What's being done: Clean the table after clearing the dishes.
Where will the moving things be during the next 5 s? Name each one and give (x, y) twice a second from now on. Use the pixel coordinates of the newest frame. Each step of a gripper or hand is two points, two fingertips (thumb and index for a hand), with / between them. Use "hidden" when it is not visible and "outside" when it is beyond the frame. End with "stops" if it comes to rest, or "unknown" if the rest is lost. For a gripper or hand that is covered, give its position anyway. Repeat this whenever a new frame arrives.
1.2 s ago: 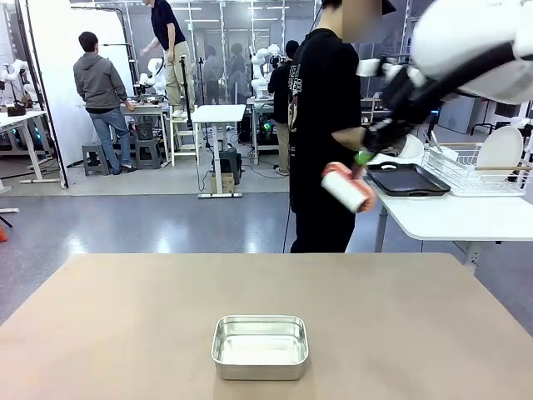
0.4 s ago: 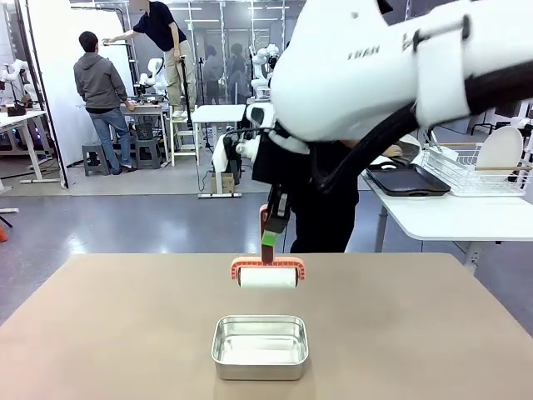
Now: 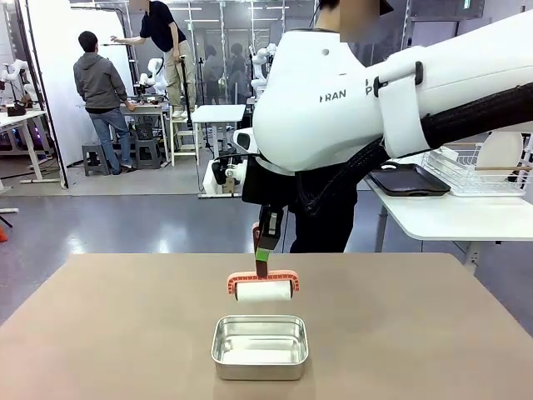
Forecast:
pink lint roller: (262, 276) (263, 291) (262, 306) (261, 321) (261, 324) stops
white plate: hidden hidden hidden (403, 138) (441, 102) hidden hidden hidden hidden hidden hidden
human hand on the right: outside outside outside (391, 123)/(389, 130) (416, 102)/(419, 97) outside outside outside outside outside outside
robot's right gripper: (261, 250)/(260, 257) (261, 254)/(260, 261) (260, 283)/(259, 290) (259, 300)/(259, 307) (261, 300)/(261, 307) (261, 303)/(261, 310) (262, 297)/(262, 313) (272, 291)/(272, 314) (272, 276)/(271, 305) stops

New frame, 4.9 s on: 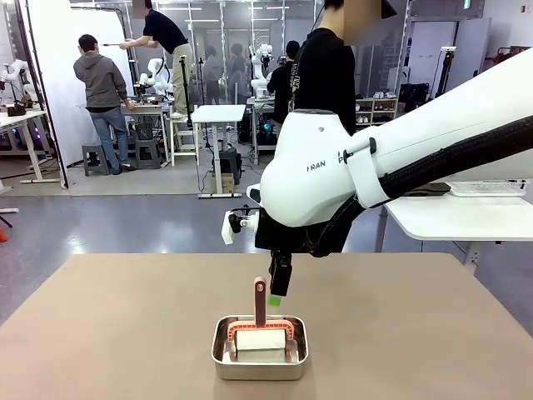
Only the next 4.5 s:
human hand on the left: outside outside outside outside outside (193, 237)/(190, 244) (217, 233)/(215, 240) (224, 240)/(221, 247) (227, 242)/(223, 249) (216, 243)/(213, 250)
human hand on the right: outside outside outside outside outside (291, 227)/(292, 234) (289, 234)/(291, 242) (304, 245)/(306, 252) (311, 241)/(312, 247) (296, 244)/(298, 251)
robot's right gripper: (274, 274)/(272, 304) (300, 252)/(291, 268) (310, 246)/(301, 257) (309, 248)/(300, 260) (314, 245)/(305, 252) (391, 214)/(388, 189) (506, 227)/(511, 190) outside stops

